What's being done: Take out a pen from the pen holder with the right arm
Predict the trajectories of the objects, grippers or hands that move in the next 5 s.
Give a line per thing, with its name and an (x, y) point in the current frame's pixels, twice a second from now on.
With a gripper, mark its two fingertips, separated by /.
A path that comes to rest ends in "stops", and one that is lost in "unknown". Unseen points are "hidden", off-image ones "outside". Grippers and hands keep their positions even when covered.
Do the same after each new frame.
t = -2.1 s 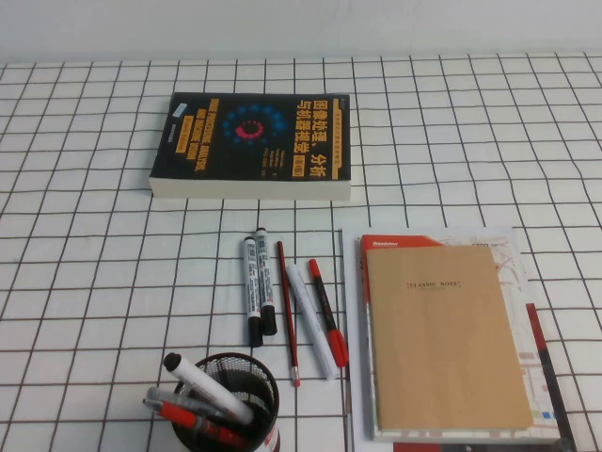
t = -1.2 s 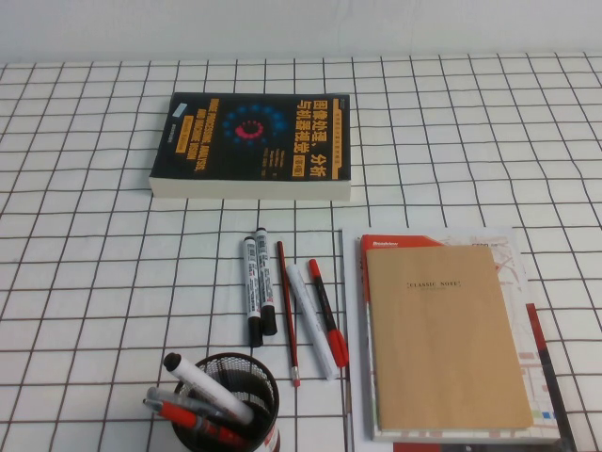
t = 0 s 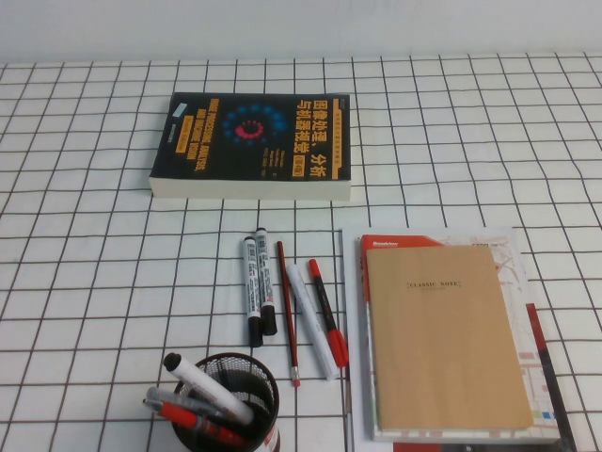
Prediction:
black robot gripper: outside outside outside (578, 311)/(600, 377) (426, 336)/(430, 388) (275, 362)/(258, 399) (234, 368)/(214, 401) (220, 368)/(202, 401) (206, 368)/(189, 401) (202, 360)/(188, 396) (199, 363)/(187, 395)

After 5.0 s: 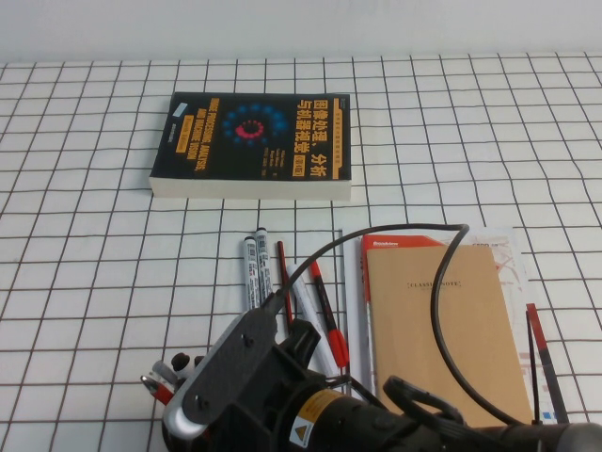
white marker with black cap: (213, 393) (212, 391) (211, 389) (209, 390) (234, 326) (265, 246) (264, 219) (233, 262) (230, 290) (239, 287) (221, 292)
black robot gripper: (199, 363)/(187, 395) (202, 364)/(188, 394) (205, 367)/(191, 392) (203, 369)/(192, 388) (223, 299)/(219, 323) (249, 210)/(254, 243) (241, 170)/(253, 202) (203, 202)/(221, 223) (198, 231)/(224, 252) (206, 230)/(230, 251) (209, 237)/(232, 258)

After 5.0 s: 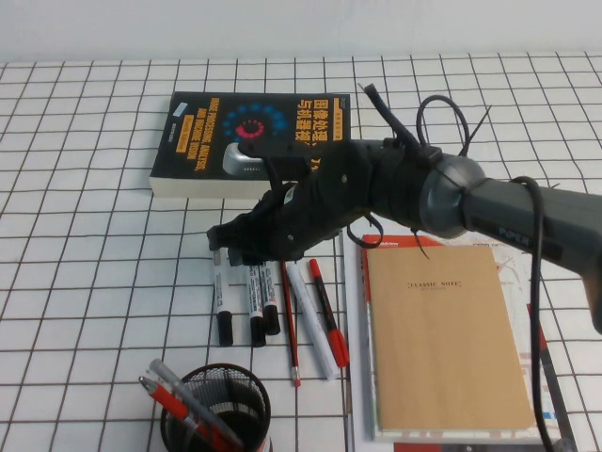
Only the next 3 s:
black robot gripper: (209, 237)/(232, 258) (293, 250)/(302, 268) (415, 312)/(427, 357) (508, 331)/(526, 402) outside outside outside

